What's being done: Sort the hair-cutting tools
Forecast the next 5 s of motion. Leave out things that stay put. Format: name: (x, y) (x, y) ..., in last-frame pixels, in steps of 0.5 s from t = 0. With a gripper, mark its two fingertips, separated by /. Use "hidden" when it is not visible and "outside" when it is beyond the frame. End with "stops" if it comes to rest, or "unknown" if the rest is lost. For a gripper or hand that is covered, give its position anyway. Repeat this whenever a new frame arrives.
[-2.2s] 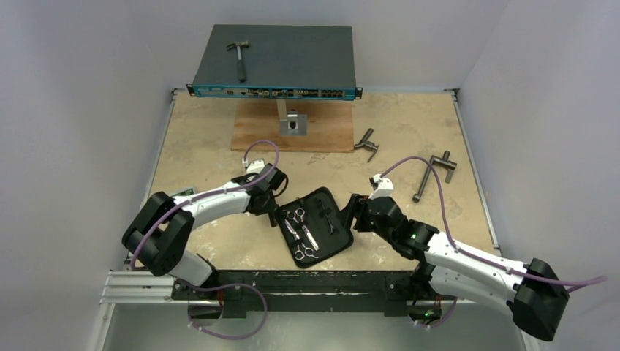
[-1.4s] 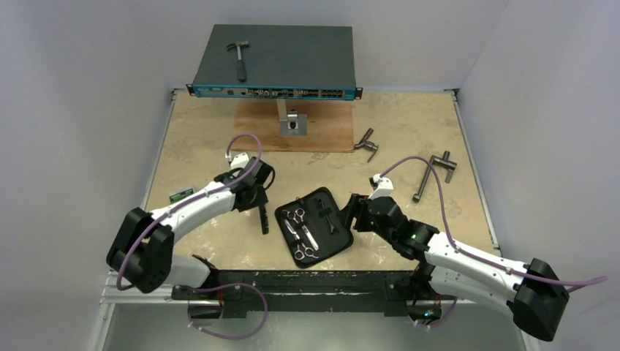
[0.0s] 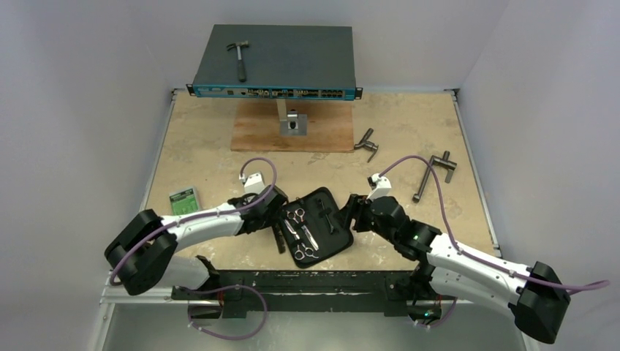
black comb: (278, 239) (281, 265) (278, 281) (281, 283) (280, 283) (278, 280) (279, 268) (281, 256) hidden hidden hidden
robot's left gripper: (268, 222)/(272, 220) (274, 249)/(275, 249) (256, 260)/(273, 259) (262, 266)/(281, 266) (272, 268)/(282, 268) (276, 266)/(282, 266) (267, 253)/(273, 253) (290, 228)/(295, 228) (318, 224)/(323, 223) (319, 221)/(323, 220) (315, 226)/(319, 224)

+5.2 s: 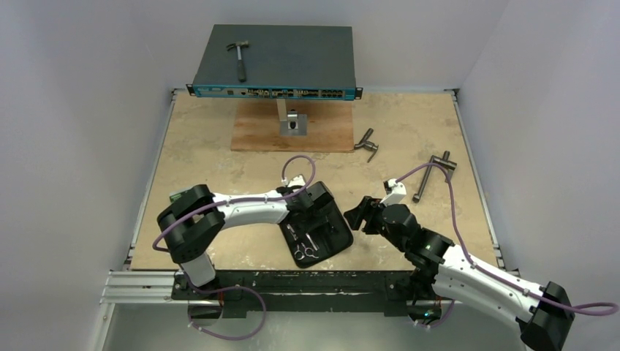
black zippered tool case: (314, 227) (314, 227) (314, 227) (314, 227) (314, 227) (318, 230) (314, 228) (307, 216) (304, 209) stops
robot's left gripper: (316, 227)/(324, 223) (303, 222)/(321, 213) (257, 229)/(271, 218) (275, 187)/(291, 180) (277, 205)/(291, 200) (286, 206)/(296, 201) (279, 215)/(288, 210) (267, 222)/(275, 215) (256, 223)/(267, 215) (250, 218)/(263, 210) (265, 219)/(276, 213)
robot's right gripper: (345, 213)/(361, 214) (347, 214)/(363, 215) (342, 216)/(358, 217) (345, 218)/(359, 220) (344, 231)/(358, 234) (343, 233)/(351, 235) (345, 217)/(352, 218) (323, 186)/(332, 186) (323, 179)/(343, 179) (340, 207)/(357, 209) (335, 206)/(351, 209)

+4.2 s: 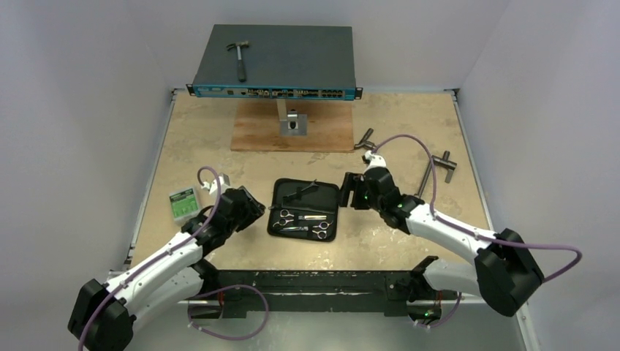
black zippered tool case: (304, 209) (305, 209) (308, 210) (316, 211) (316, 211) (317, 212) (317, 216) (317, 222) stops
robot's left gripper: (250, 216)/(263, 207) (256, 221)/(268, 213) (279, 228)/(290, 224) (270, 218)/(283, 213) (267, 192)/(285, 182) (284, 190)/(296, 184) (298, 194)/(303, 193) (297, 209)/(302, 209) stops
robot's right gripper: (336, 196)/(355, 196) (336, 208)/(352, 210) (337, 204)/(353, 207) (343, 202)/(360, 207) (343, 218)/(359, 222) (341, 218)/(356, 223) (337, 213)/(351, 217) (336, 210)/(350, 215) (343, 210)/(351, 211) (322, 207)/(324, 207) (320, 210)/(321, 210)

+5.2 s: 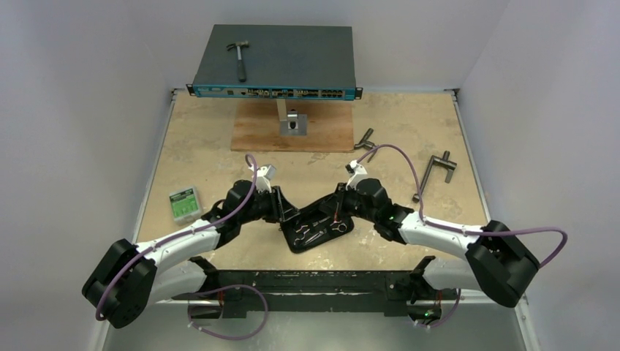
robot's left gripper: (294, 211)/(299, 211) (293, 211)/(299, 211) (294, 213)/(299, 213) (293, 216)/(298, 216) (298, 229)/(305, 232) (299, 230)/(307, 234) (292, 226)/(303, 230) (276, 215)/(292, 217) (260, 212)/(276, 211) (270, 217)/(282, 218) (279, 224)/(289, 226)
robot's right gripper: (320, 207)/(321, 206) (321, 205)/(322, 204) (323, 205)/(324, 205) (329, 202)/(335, 201) (327, 210)/(334, 209) (330, 216)/(336, 215) (329, 208)/(342, 206) (328, 214)/(342, 215) (314, 194)/(326, 196) (314, 189)/(325, 190) (317, 186)/(327, 187)

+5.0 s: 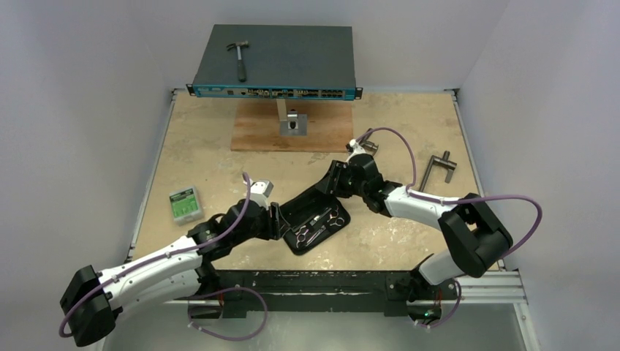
robot's left gripper: (278, 223)/(289, 225) (280, 215)/(292, 217) (279, 214)/(289, 215) (277, 211)/(286, 211) (286, 210)/(291, 210) (287, 212)/(290, 212) (283, 213)/(290, 213) (288, 217)/(289, 217) (283, 216)/(284, 216) (281, 219)/(282, 219) (280, 223)/(281, 223)
robot's right gripper: (317, 186)/(327, 187) (317, 186)/(326, 187) (319, 187)/(327, 188) (328, 190)/(338, 192) (332, 196)/(341, 197) (333, 195)/(342, 197) (334, 196)/(343, 197) (334, 196)/(343, 197) (334, 197)/(344, 198) (333, 197)/(343, 198) (338, 201)/(348, 203)

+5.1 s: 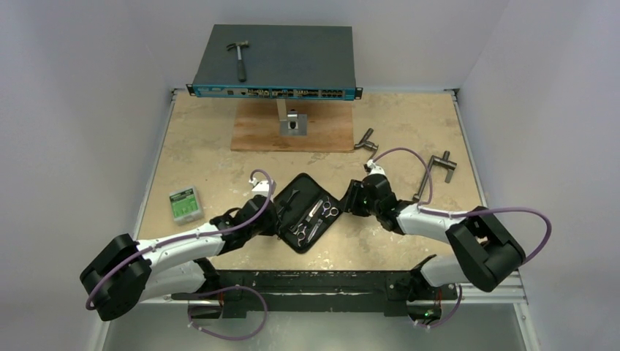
black zippered tool case: (306, 213) (306, 213) (306, 213) (309, 211) (311, 209) (317, 210) (321, 210) stops
robot's left gripper: (280, 223)/(281, 223) (284, 225)/(284, 225) (274, 228)/(275, 228) (270, 222)/(271, 222) (272, 219)/(273, 219) (279, 222)/(280, 222) (285, 230)/(286, 230) (273, 230)/(283, 233) (275, 212)/(287, 216) (292, 211)/(298, 215) (294, 215)/(297, 217)
robot's right gripper: (338, 203)/(348, 205) (340, 205)/(343, 205) (342, 204)/(343, 205) (344, 205)/(346, 205) (346, 204)/(348, 204) (355, 200)/(356, 201) (358, 200)/(360, 200) stops

